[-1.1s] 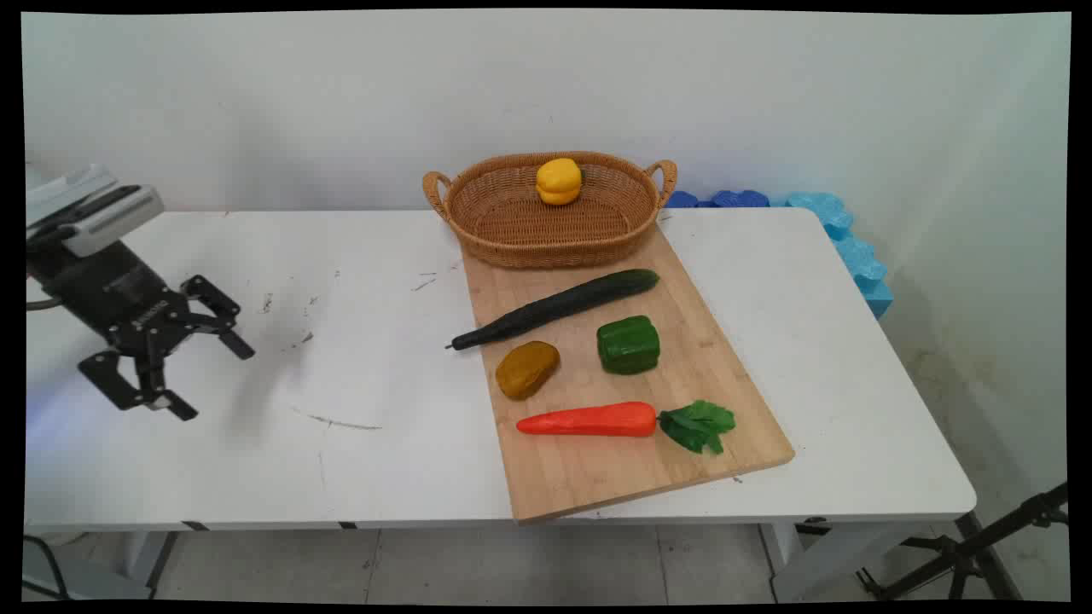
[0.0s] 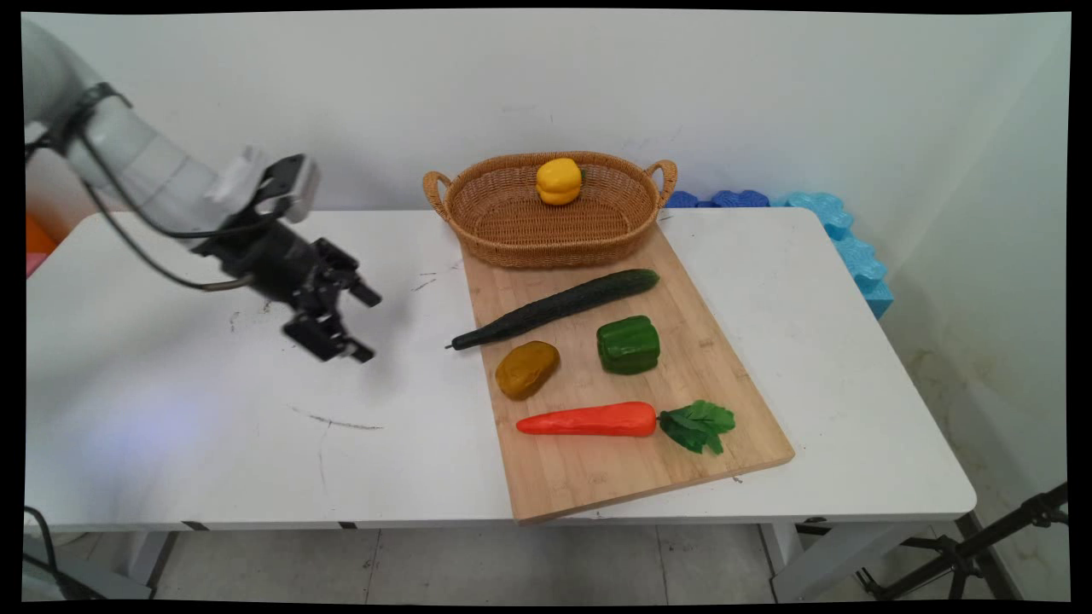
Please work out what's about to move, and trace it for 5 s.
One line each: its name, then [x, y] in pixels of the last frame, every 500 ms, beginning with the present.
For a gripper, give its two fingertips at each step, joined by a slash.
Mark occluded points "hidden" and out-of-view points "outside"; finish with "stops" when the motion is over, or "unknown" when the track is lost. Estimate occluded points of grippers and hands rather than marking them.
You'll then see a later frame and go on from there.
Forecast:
dark green cucumber: [558, 305] [558, 305] [558, 305] [558, 305] [558, 305] [558, 305] [558, 304] [569, 291] [569, 247] [558, 203] [536, 187]
black robot gripper: [369, 356]/[375, 302] [447, 328]/[435, 277] [515, 316]/[491, 269] [532, 315]/[511, 276] [549, 314]/[531, 282] [565, 314]/[550, 288] [565, 312]/[555, 292] [576, 299]/[566, 279] [573, 254]/[566, 235] [559, 210]/[556, 191] [536, 193]/[534, 175]

